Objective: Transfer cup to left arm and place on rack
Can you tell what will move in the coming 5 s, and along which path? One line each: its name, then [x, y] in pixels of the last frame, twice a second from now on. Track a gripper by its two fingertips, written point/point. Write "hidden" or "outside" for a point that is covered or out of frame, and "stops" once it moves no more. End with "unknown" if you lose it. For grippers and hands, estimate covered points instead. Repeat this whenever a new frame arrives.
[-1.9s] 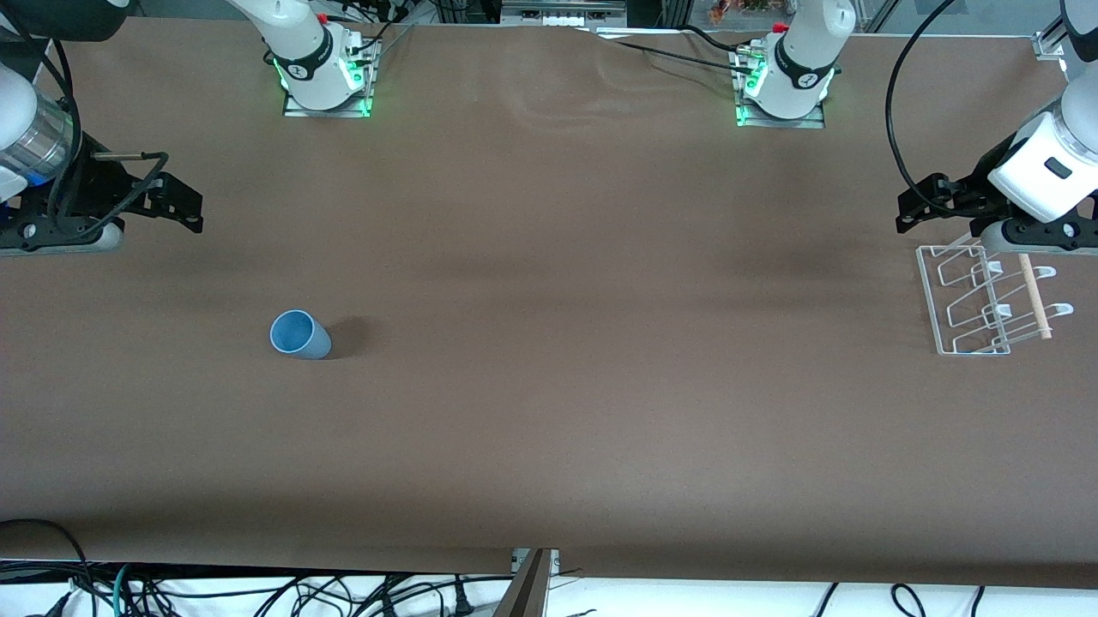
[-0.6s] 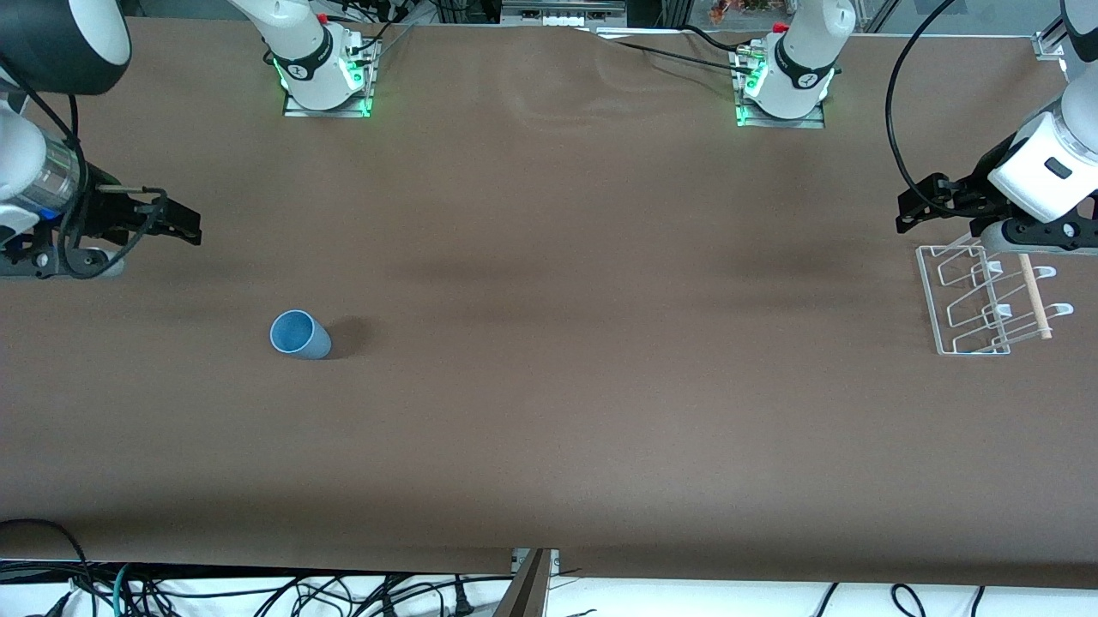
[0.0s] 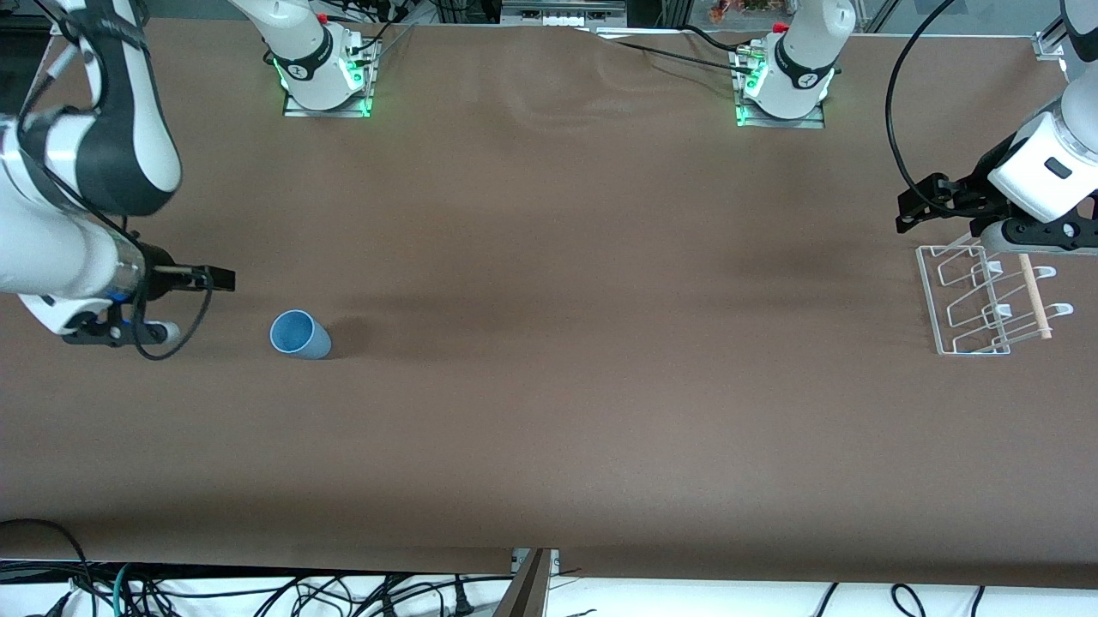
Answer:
blue cup: [300, 334] [300, 334] [300, 334] [300, 334] [302, 335] [315, 339] [380, 349] [484, 344] [568, 355] [610, 334] [653, 312]
robot's left gripper: [900, 226]/[968, 229] [900, 226]/[967, 229] [899, 224]/[967, 228] [899, 224]/[966, 228] [898, 224]/[966, 228] [897, 224]/[964, 228] [897, 224]/[964, 228] [870, 219]/[932, 225] [800, 231]/[844, 248] [767, 245]/[791, 289] [745, 260]/[758, 321]
robot's right gripper: [174, 285]/[230, 286] [217, 321]/[267, 322] [234, 330]/[281, 330] [244, 332]/[287, 332] [274, 332]/[281, 333] [289, 339]/[291, 339] [356, 348]/[358, 348] [462, 339]/[464, 339] [544, 350]/[546, 351] [593, 331]/[595, 332] [629, 303]/[631, 304]

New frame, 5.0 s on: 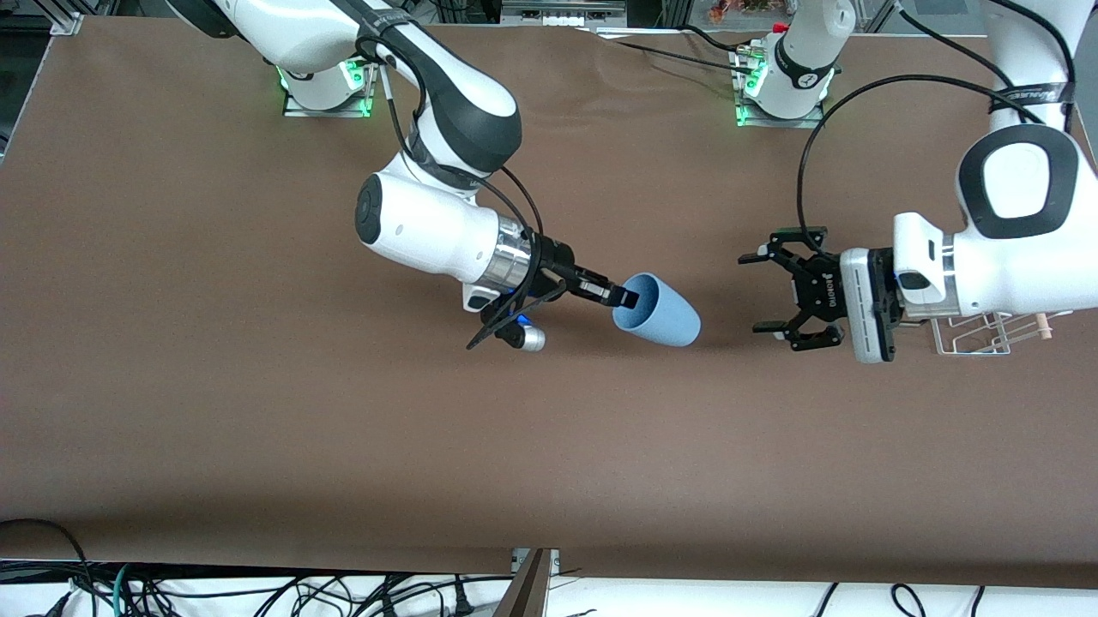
blue cup: [657, 310] [661, 306] [665, 302] [669, 298] [669, 298] [673, 299] [713, 294] [801, 282] hidden hidden hidden
robot's left gripper: [740, 262]/[753, 324] [693, 257]/[698, 323] [677, 268]/[679, 332] [670, 282]/[671, 332] [669, 281]/[669, 331] [673, 283]/[674, 334] [710, 277]/[713, 326] [806, 266]/[811, 312] [899, 229]/[921, 270] [996, 218]/[1039, 252] [1002, 224]/[1036, 259]
robot's right gripper: [632, 300]/[634, 301] [644, 287]/[646, 288] [645, 287]/[647, 287] [643, 288]/[645, 289] [635, 288]/[649, 296] [588, 291]/[622, 315] [500, 301]/[534, 323] [375, 304]/[418, 313] [241, 287]/[297, 291] [137, 251]/[205, 261] [101, 233]/[175, 235]

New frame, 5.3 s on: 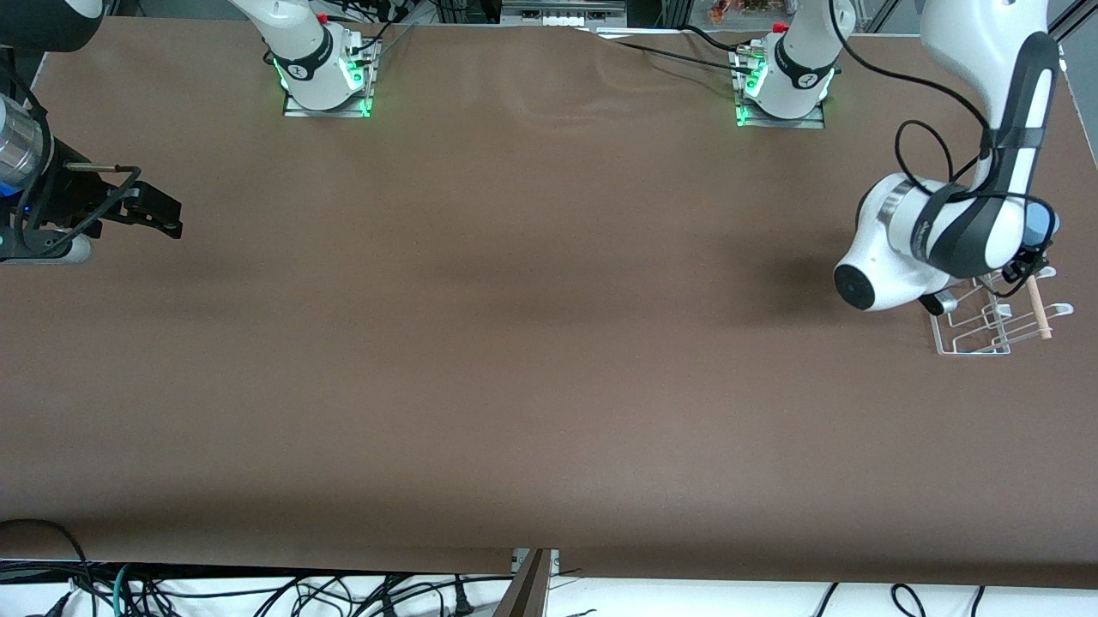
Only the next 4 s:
blue cup: [1023, 228] [1021, 213] [1013, 216] [1009, 218] hidden hidden hidden hidden [956, 252]
robot's left gripper: [1013, 209]/[1047, 242] [1013, 196]/[1046, 226] [1003, 197]/[1036, 225] [993, 199]/[1030, 233] [1003, 210]/[1049, 242] [952, 223]/[1016, 240] [900, 244]/[962, 265] [887, 244]/[951, 258] [898, 226]/[963, 229]

